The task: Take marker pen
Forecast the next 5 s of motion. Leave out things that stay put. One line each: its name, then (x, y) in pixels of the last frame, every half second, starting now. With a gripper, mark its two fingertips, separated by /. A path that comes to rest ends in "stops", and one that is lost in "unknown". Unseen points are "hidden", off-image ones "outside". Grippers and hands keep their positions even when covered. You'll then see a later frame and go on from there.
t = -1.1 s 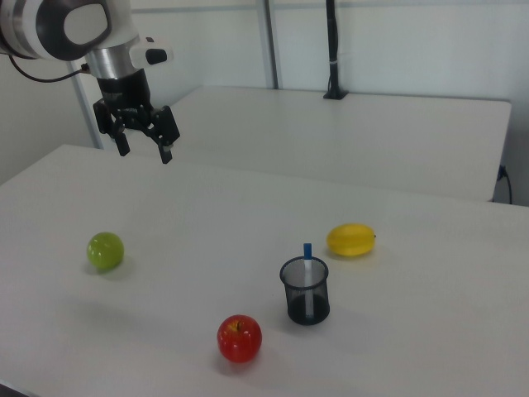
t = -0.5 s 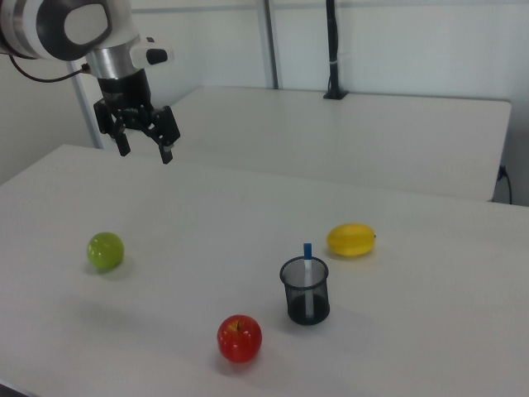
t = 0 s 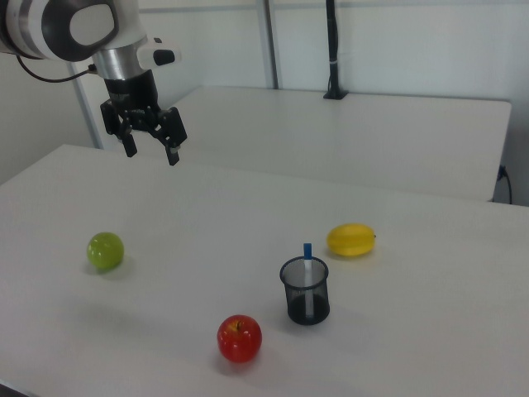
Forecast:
blue and white marker pen: (308, 282) (308, 282) (308, 282) (308, 282) (308, 282) (308, 282) (308, 282) (308, 282) (309, 283) (312, 271) (314, 235)
gripper: (174, 164)/(136, 157) (198, 159)/(160, 151) (236, 150)/(199, 143) (278, 165)/(241, 157) (304, 198)/(270, 191) (308, 222)/(281, 217) (318, 238)/(294, 236) (316, 249)/(301, 248) (314, 251)/(307, 251) (316, 244)/(309, 244) (323, 198)/(315, 198)

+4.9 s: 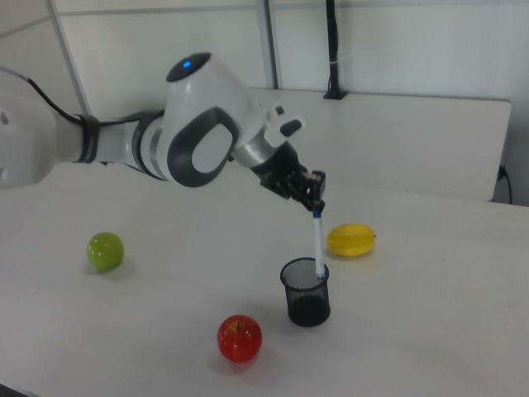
blue and white marker pen: (318, 241) (291, 204) (249, 199) (196, 217) (144, 235) (120, 251) (117, 258) (118, 258) (121, 260) (123, 263) (126, 264)
gripper: (322, 210)/(315, 209) (310, 162)/(303, 161) (246, 160)/(240, 159) (184, 181)/(179, 179) (149, 208)/(144, 206) (134, 233)/(129, 231) (137, 237)/(132, 235) (140, 239)/(133, 236) (148, 240)/(122, 228) (147, 225)/(120, 213) (132, 194)/(103, 184)

